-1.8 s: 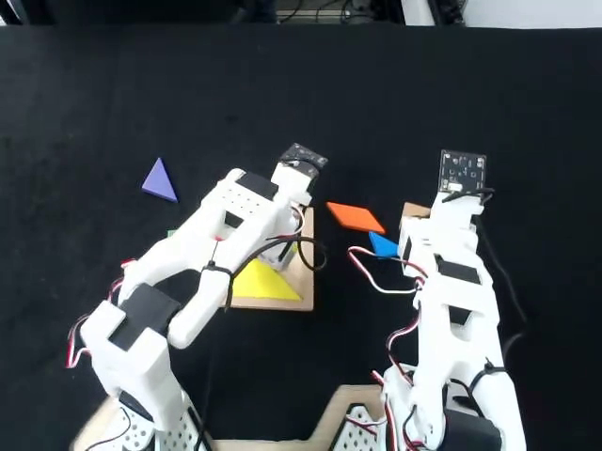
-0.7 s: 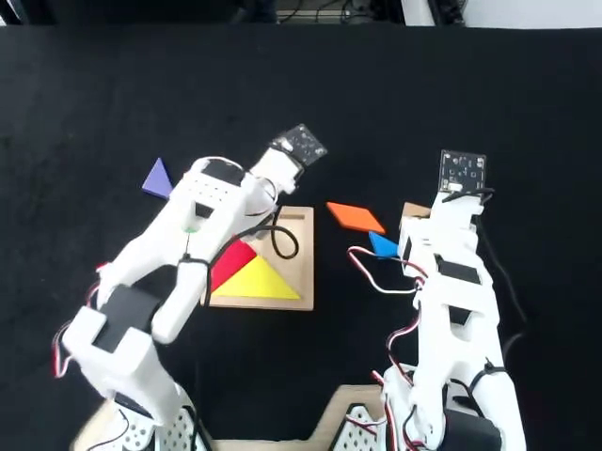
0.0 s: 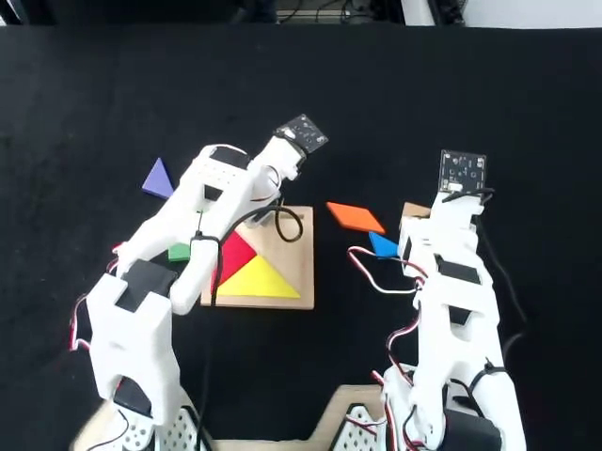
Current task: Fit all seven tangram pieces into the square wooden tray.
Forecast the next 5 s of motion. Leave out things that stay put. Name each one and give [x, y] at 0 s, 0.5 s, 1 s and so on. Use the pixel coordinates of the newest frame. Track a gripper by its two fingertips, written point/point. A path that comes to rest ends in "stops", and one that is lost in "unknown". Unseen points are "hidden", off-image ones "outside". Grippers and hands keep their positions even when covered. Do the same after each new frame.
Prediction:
left gripper: [243, 220]/[250, 225] [234, 219]/[242, 225] [198, 209]/[208, 213] [159, 218]/[170, 220] [120, 287]/[131, 288] [127, 294]/[137, 293] [137, 300]/[146, 300] stops
right gripper: [420, 265]/[429, 266] [420, 265]/[429, 266] [420, 264]/[429, 265] [420, 265]/[429, 266] [420, 267]/[429, 268] [420, 267]/[429, 268] [418, 268]/[428, 269] [414, 266]/[423, 267] [410, 261]/[419, 261] stops

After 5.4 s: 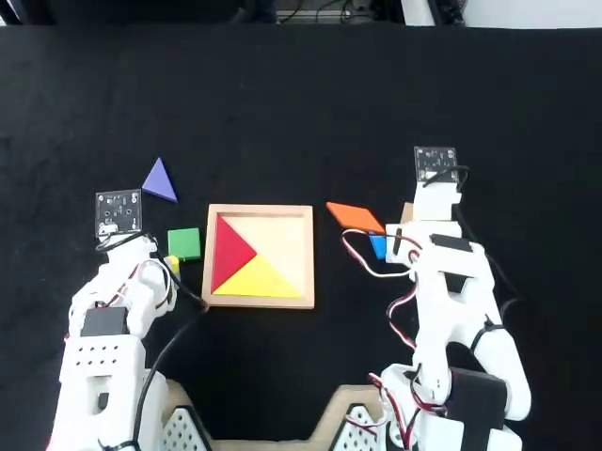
left gripper: [141, 301]/[150, 302] [144, 304]/[154, 305] [150, 303]/[159, 303] [153, 295]/[163, 295] [144, 303]/[153, 304] [145, 302]/[154, 302] [144, 301]/[153, 300] [144, 300]/[153, 297] stops
right gripper: [408, 258]/[418, 258] [406, 258]/[415, 258] [403, 258]/[413, 258] [403, 258]/[412, 258] [403, 258]/[412, 258] [403, 258]/[412, 258] [382, 245]/[392, 243] [360, 236]/[371, 228] [354, 233]/[366, 219] [352, 231]/[365, 211] [351, 230]/[364, 208]

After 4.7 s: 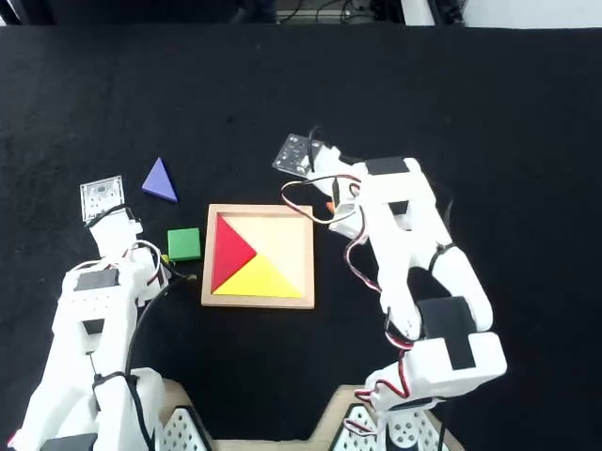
orange parallelogram: [356, 217] [356, 217] [355, 217] [355, 217] [355, 216] [355, 215] [358, 205] [313, 219] [290, 218] [281, 235] [278, 251]
right gripper: [352, 230]/[364, 208] [351, 230]/[363, 208] [352, 228]/[361, 209] [353, 226]/[360, 209] [353, 224]/[360, 208] [354, 222]/[360, 207] [355, 209]/[364, 196] [307, 219]/[321, 212] [283, 218]/[297, 213] [274, 235]/[289, 230] [270, 251]/[285, 245]

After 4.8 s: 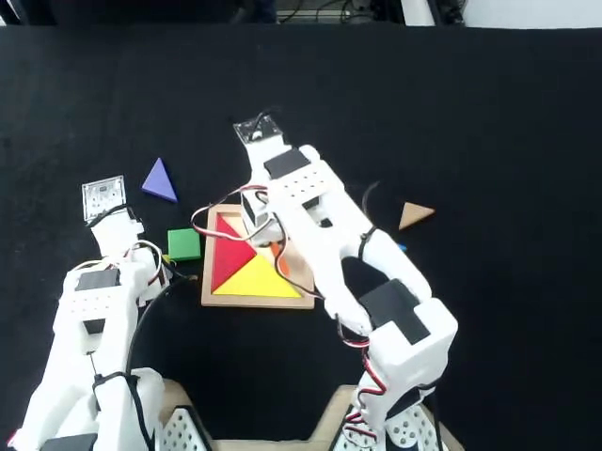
orange parallelogram: [277, 251] [279, 252] [280, 252] [287, 253] [292, 253] [291, 254] [291, 254] [291, 255] [293, 267] stops
right gripper: [270, 251]/[285, 245] [271, 251]/[286, 245] [272, 252]/[287, 244] [277, 249]/[295, 241] [278, 239]/[296, 231] [274, 238]/[290, 230] [273, 241]/[287, 234] [273, 241]/[286, 234] [278, 255]/[291, 247] [268, 245]/[279, 238] [262, 252]/[274, 244]

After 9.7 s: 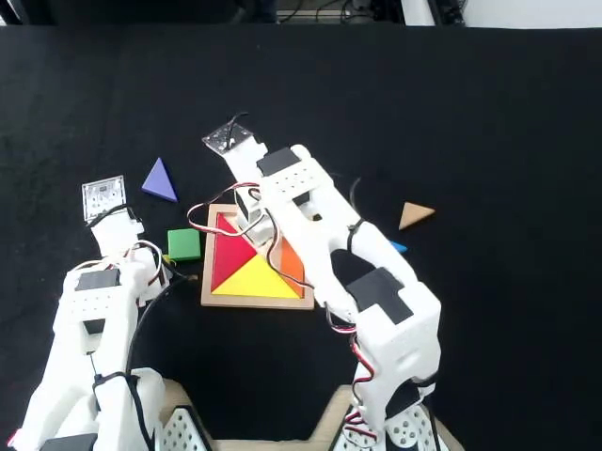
left gripper: [146, 297]/[155, 294] [146, 297]/[155, 294] [146, 297]/[155, 294] [146, 297]/[155, 294] [146, 297]/[155, 294] [146, 297]/[155, 294] [146, 297]/[155, 294] [146, 297]/[155, 294] [146, 262]/[162, 254] [146, 219]/[171, 203] [145, 192]/[176, 170]
right gripper: [264, 246]/[276, 239] [265, 248]/[276, 240] [265, 249]/[276, 242] [267, 246]/[279, 239] [272, 238]/[284, 230] [277, 229]/[290, 222] [354, 239]/[367, 235] [368, 259]/[380, 256] stops

